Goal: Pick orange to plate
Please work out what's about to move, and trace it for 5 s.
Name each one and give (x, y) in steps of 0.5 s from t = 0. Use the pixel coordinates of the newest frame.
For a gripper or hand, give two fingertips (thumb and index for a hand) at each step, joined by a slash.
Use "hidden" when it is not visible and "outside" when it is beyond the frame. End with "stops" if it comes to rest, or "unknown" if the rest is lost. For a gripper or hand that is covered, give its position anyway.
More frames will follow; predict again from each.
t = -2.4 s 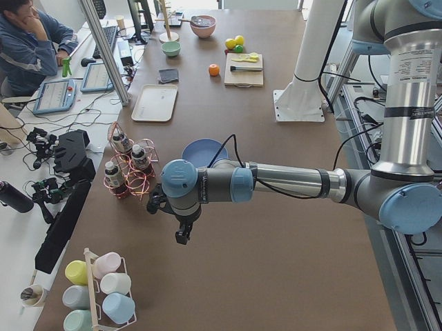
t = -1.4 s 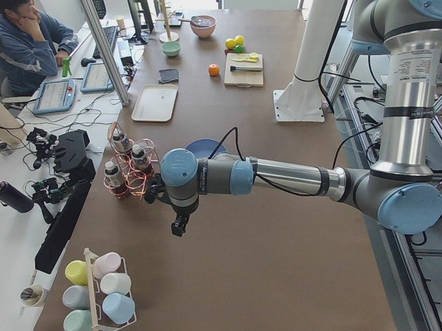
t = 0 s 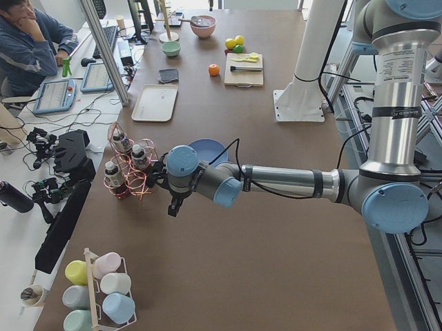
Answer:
blue plate: (205, 157) (205, 157) (205, 157) (205, 156) (207, 155) (208, 154) (207, 142) (201, 108) (204, 105) (208, 101) (209, 100)
robot's left gripper: (175, 211)/(184, 189) (190, 200)/(197, 181) (203, 189)/(208, 171) (204, 185)/(208, 169) (204, 181)/(207, 170) (203, 179)/(205, 171) (201, 166)/(201, 165) (197, 126)/(197, 125) (207, 111)/(207, 110) (206, 114)/(206, 109) (192, 130)/(194, 114)
robot's right gripper: (208, 3)/outside (207, 10)/(205, 3) (207, 12)/(206, 6) (207, 13)/(206, 6) (207, 13)/(206, 7) (207, 14)/(206, 7) (207, 14)/(206, 7) (207, 14)/(206, 7) (207, 14)/(206, 7) (207, 15)/(205, 9) (201, 30)/(201, 24)

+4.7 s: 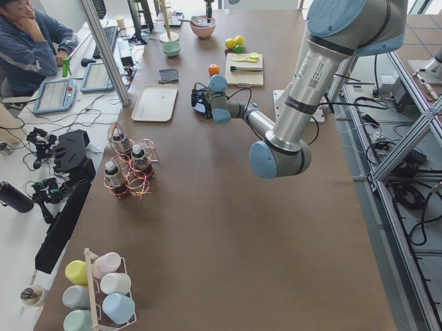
orange: (214, 70) (214, 70) (214, 70) (214, 70) (214, 70) (214, 71) (212, 78) (211, 86) (209, 93) (209, 95) (210, 98)
robot's left gripper: (202, 118)/(203, 108) (186, 149)/(190, 131) (179, 197)/(189, 178) (187, 231)/(199, 210) (190, 235)/(200, 213) (189, 234)/(200, 212) (189, 234)/(200, 212) (191, 235)/(201, 213) stops
robot's right gripper: (205, 18)/(203, 12) (201, 42)/(201, 35) (205, 57)/(206, 49) (209, 63)/(209, 55) (210, 69)/(209, 60) (211, 72)/(212, 65) (204, 74)/(206, 67) (200, 88)/(204, 80) (205, 96)/(209, 88) (207, 99)/(211, 91) (206, 100)/(210, 92)

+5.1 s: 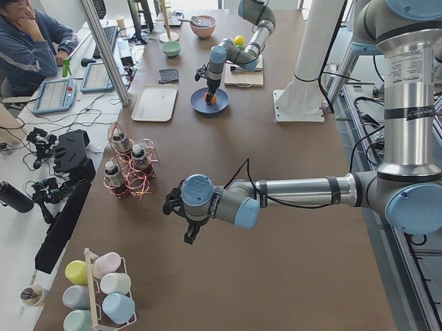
green-handled reacher stick: (75, 53) (75, 53) (75, 53) (75, 53) (75, 53) (74, 52) (70, 50) (67, 47) stops
hand on the left: (17, 20)/(30, 12) (18, 21)/(29, 15) (19, 22)/(27, 17) (34, 33)/(40, 31) (54, 47)/(60, 50) (62, 56)/(68, 62) (57, 59)/(62, 65) (51, 62)/(55, 68) stops
robot's right gripper: (205, 100)/(209, 91) (198, 86)/(202, 78) (192, 44)/(194, 35) (199, 12)/(198, 4) (206, 0)/outside (210, 0)/outside stops

